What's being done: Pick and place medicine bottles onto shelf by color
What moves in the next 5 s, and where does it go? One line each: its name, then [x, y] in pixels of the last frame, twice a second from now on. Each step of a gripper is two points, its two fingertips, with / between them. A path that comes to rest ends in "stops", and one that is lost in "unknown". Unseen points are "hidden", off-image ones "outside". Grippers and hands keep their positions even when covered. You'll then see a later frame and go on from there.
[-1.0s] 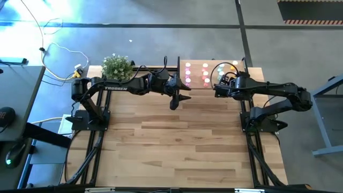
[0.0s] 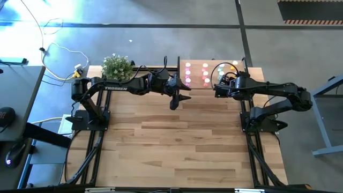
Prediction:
robot's left gripper: [191, 90]/[191, 98] [191, 90]/[191, 98] [191, 90]/[191, 98] [191, 90]/[191, 98] [182, 89]/[182, 97] [159, 93]/[159, 101] [145, 96]/[146, 103] [138, 99]/[139, 105] [138, 100]/[139, 105] stops
robot's right gripper: [234, 80]/[240, 83] [235, 80]/[240, 83] [236, 78]/[242, 81] [236, 72]/[242, 74] [226, 72]/[232, 71] [212, 73]/[217, 71] [208, 63]/[213, 59] [233, 51]/[238, 47] [233, 66]/[236, 61] [226, 85]/[228, 81] [222, 94]/[223, 90]

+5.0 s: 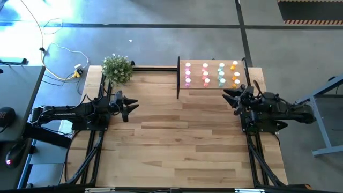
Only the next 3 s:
robot's right gripper: [222, 94]/[223, 90] [217, 102]/[217, 98] stops

